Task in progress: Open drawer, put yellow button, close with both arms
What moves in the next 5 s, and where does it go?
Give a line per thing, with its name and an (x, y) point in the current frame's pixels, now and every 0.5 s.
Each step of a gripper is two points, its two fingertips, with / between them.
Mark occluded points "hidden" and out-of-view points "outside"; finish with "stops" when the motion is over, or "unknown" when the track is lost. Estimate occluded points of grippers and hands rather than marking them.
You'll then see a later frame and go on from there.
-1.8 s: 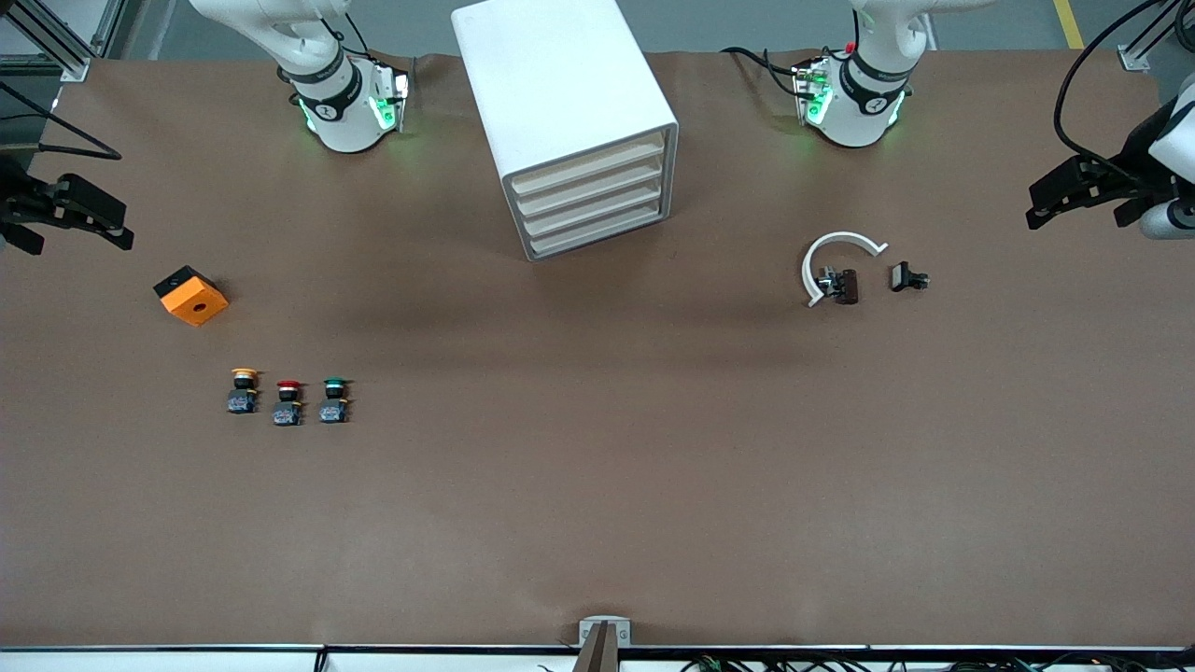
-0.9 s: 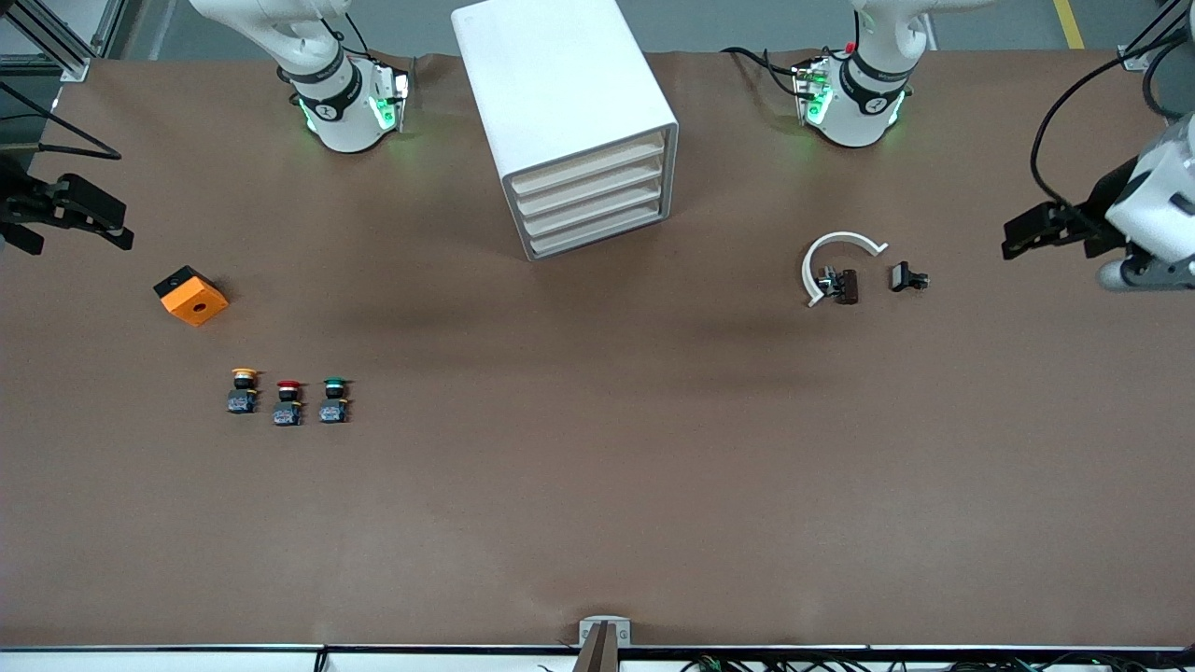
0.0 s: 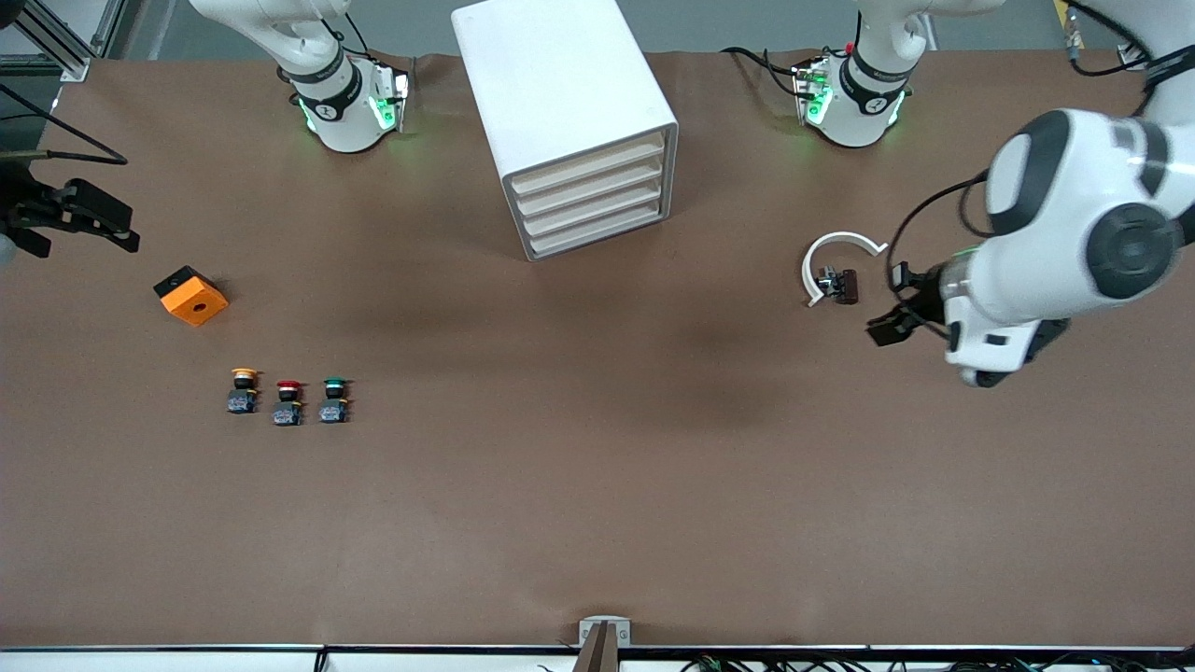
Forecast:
yellow push button: (243, 390) (243, 390) (243, 390) (243, 390) (243, 390) (243, 390) (242, 390) (242, 382) (244, 359) (246, 337) (306, 256)
white cabinet drawer: (568, 103) (568, 103) (568, 103) (568, 103) (568, 103) (568, 103) (568, 103) (570, 110) (577, 130) (585, 151) (595, 178)
robot's left gripper: (874, 327)/(924, 288) (806, 344)/(825, 285) (741, 319)/(743, 258) (683, 303)/(689, 246) (634, 259)/(631, 210) (615, 220)/(609, 177) (600, 186)/(595, 153) (596, 169)/(594, 155) (597, 167)/(596, 161) (616, 205)/(615, 199) (626, 242)/(625, 236)
robot's right gripper: (53, 250)/(135, 245) (103, 303)/(175, 294) (161, 372)/(223, 365) (176, 391)/(231, 388) (201, 403)/(252, 400) (212, 402)/(262, 399) (215, 398)/(256, 396) (230, 398)/(251, 397) (223, 398)/(245, 396) (228, 356)/(253, 355) (287, 257)/(315, 263)

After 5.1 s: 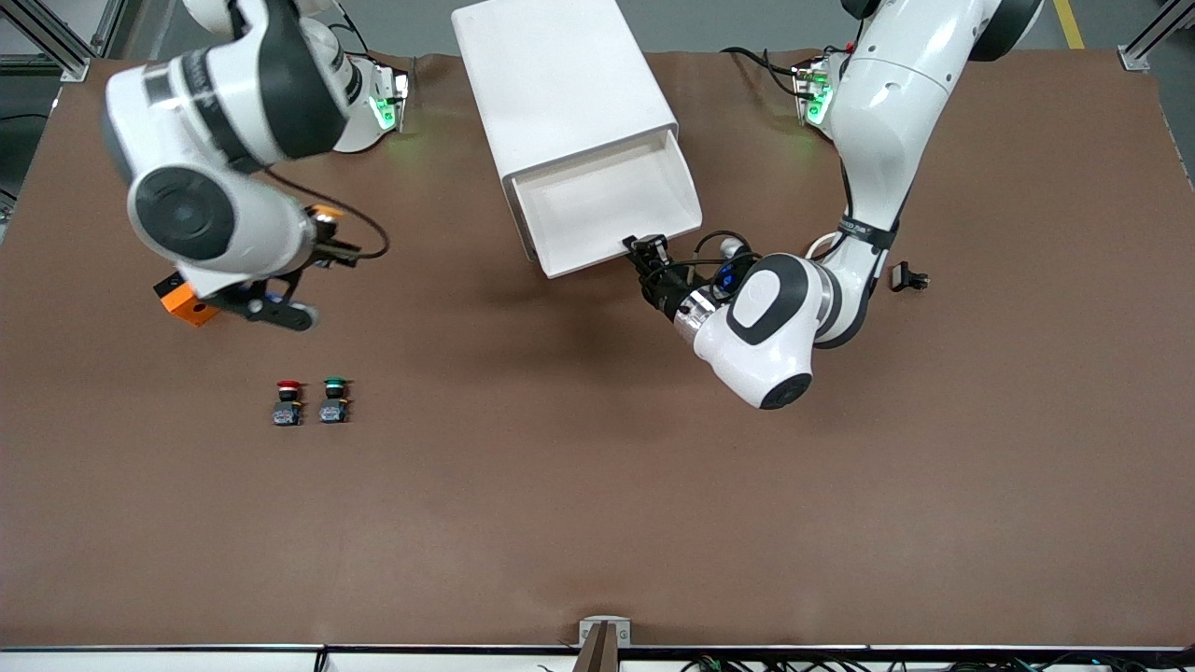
yellow push button: (323, 233) hidden (577, 207) (601, 222) (605, 222) (609, 222) (611, 222) (611, 222) hidden hidden hidden
white cabinet drawer: (597, 185) (599, 188) (599, 189) (599, 189) (599, 189) (599, 189) (599, 189) (599, 189) (592, 168) (580, 137) (570, 110)
robot's left gripper: (627, 249)/(626, 240) (657, 309)/(652, 266) (725, 351)/(723, 293) (759, 370)/(788, 317) (759, 365)/(808, 331) (724, 343)/(774, 319) (683, 315)/(736, 298) (648, 288)/(699, 270) (614, 258)/(664, 240) (591, 221)/(640, 205) (577, 197)/(626, 181)
robot's right gripper: (312, 238)/(340, 247) (460, 180)/(482, 197) (563, 203)/(576, 224) (589, 219)/(599, 241) (600, 211)/(611, 235) (597, 197)/(619, 244) (575, 176)/(602, 228) (465, 163)/(512, 209) (322, 184)/(382, 212) (203, 224)/(265, 236) (148, 243)/(212, 250)

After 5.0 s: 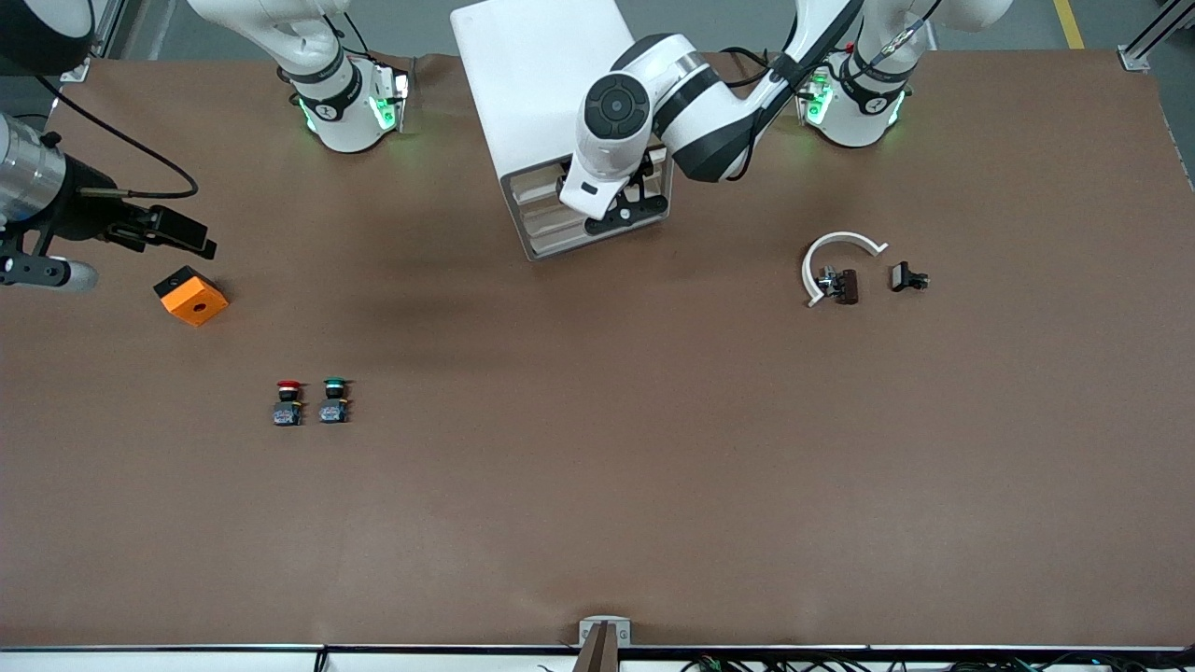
robot's left gripper: (577, 196)/(626, 180) (574, 191)/(623, 174) (592, 221)/(639, 200) (669, 295)/(718, 269) (789, 342)/(838, 304) (930, 344)/(994, 316) (1013, 285)/(1091, 270) (1042, 233)/(1121, 225) (1017, 200)/(1098, 195) stops
robot's right gripper: (147, 244)/(211, 251) (132, 218)/(198, 223) (80, 199)/(156, 205) (68, 193)/(145, 197) (76, 200)/(152, 204) (76, 221)/(152, 225) (81, 222)/(157, 225) (63, 221)/(142, 224) (47, 216)/(128, 220) stops

